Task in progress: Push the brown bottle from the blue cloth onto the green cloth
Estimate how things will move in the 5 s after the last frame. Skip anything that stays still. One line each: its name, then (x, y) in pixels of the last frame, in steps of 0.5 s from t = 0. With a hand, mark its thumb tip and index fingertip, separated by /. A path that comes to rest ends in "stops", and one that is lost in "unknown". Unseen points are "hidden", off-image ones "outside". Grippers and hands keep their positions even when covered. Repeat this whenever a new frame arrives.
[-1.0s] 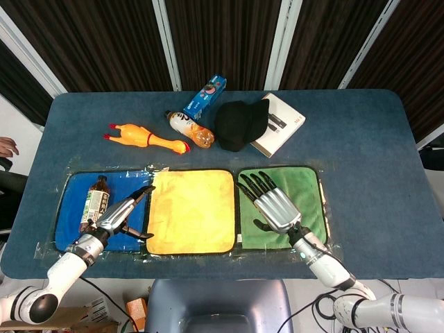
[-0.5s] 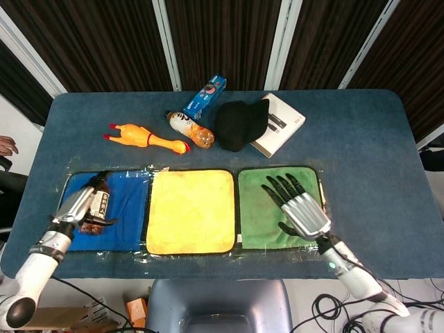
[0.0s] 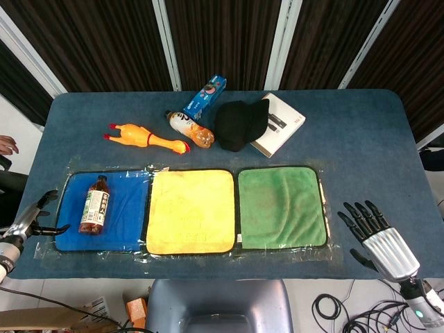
brown tea bottle: (95, 205) (95, 205) (107, 203) (124, 200) (141, 201) (170, 199) (183, 196) (201, 191) (216, 188) (227, 185) (239, 182)
left robot hand: (69, 226)/(58, 195) (85, 224)/(77, 202) (100, 221)/(96, 204) (116, 215)/(113, 199) (131, 218)/(130, 202) (157, 221)/(160, 205) (169, 207)/(171, 192) (187, 207)/(190, 193) (201, 199)/(205, 186) (212, 198)/(219, 186) (227, 204)/(234, 196)
right robot hand: (350, 250)/(338, 213) (355, 257)/(343, 219) (360, 259)/(349, 221) (364, 258)/(354, 220) (366, 256)/(357, 217) (368, 255)/(359, 216) (376, 254)/(370, 214) (381, 251)/(376, 210) (388, 251)/(385, 210) (391, 250)/(390, 209) (393, 250)/(393, 208)

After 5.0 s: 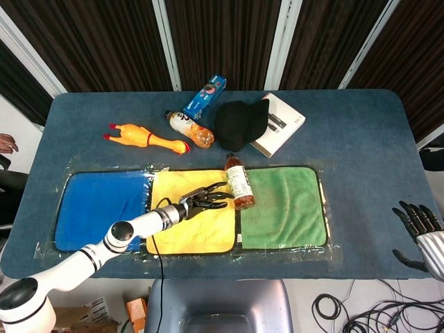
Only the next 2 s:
brown tea bottle: (239, 182) (257, 179) (266, 177) stops
left robot hand: (227, 204)/(234, 196) (246, 208)/(250, 194) (261, 212)/(263, 197) (218, 213)/(221, 181) (158, 216)/(160, 166)
right robot hand: (393, 250)/(393, 208) (400, 250)/(401, 207) (414, 248)/(420, 205) (404, 252)/(407, 209) (395, 257)/(396, 214)

